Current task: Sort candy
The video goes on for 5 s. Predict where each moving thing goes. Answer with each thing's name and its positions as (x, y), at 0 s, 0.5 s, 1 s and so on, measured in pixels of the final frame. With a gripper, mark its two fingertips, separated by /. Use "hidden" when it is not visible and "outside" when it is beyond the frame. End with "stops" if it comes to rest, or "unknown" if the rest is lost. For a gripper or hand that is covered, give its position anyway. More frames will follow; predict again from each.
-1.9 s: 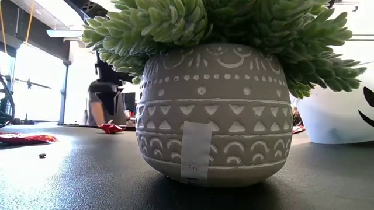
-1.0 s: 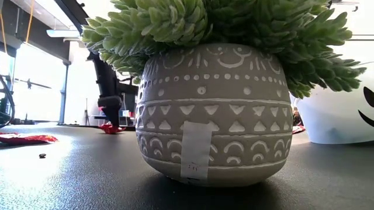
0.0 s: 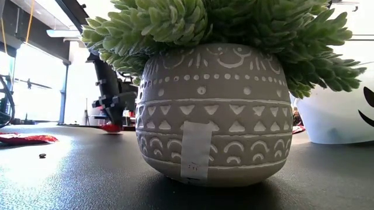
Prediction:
black robot gripper: (115, 128)/(118, 128) (141, 94)/(143, 94) (158, 67)/(160, 66) outside outside outside outside outside outside outside outside

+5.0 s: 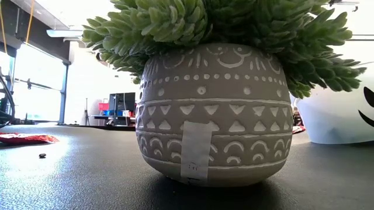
black robot gripper: outside outside outside outside outside outside outside outside outside (152, 73)/(164, 71) (154, 84)/(166, 83)

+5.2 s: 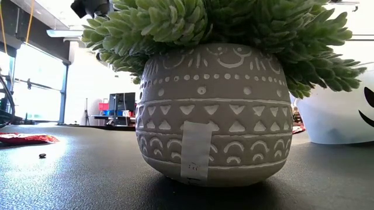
black robot gripper: (155, 92)/(168, 90) (161, 118)/(174, 116) (158, 126)/(171, 124) (157, 130)/(168, 128) (157, 132)/(165, 131) (157, 132)/(162, 131) (163, 125)/(166, 124) (172, 116)/(177, 115) (174, 116)/(180, 115) (176, 115)/(183, 114) (168, 122)/(176, 120)

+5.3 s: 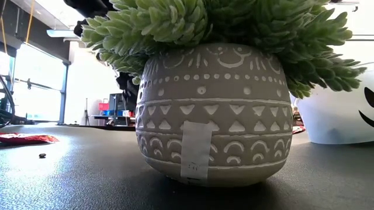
black robot gripper: (164, 126)/(172, 124) (157, 131)/(164, 130) (155, 133)/(160, 132) (177, 127)/(181, 126) (202, 120)/(206, 118) (209, 117)/(215, 116) (210, 114)/(219, 113) outside outside outside outside

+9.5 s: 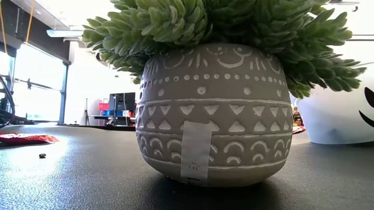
flat red candy packet: (26, 139) (26, 139) (26, 139) (26, 139) (26, 139) (33, 138) (53, 136) (79, 135) (84, 136) stops
black robot gripper: outside outside outside outside (42, 116)/(51, 116) (41, 133)/(48, 133) (64, 138)/(67, 137) (90, 136)/(93, 135) (93, 131)/(96, 129) (79, 126)/(82, 125) (90, 126)/(93, 125)

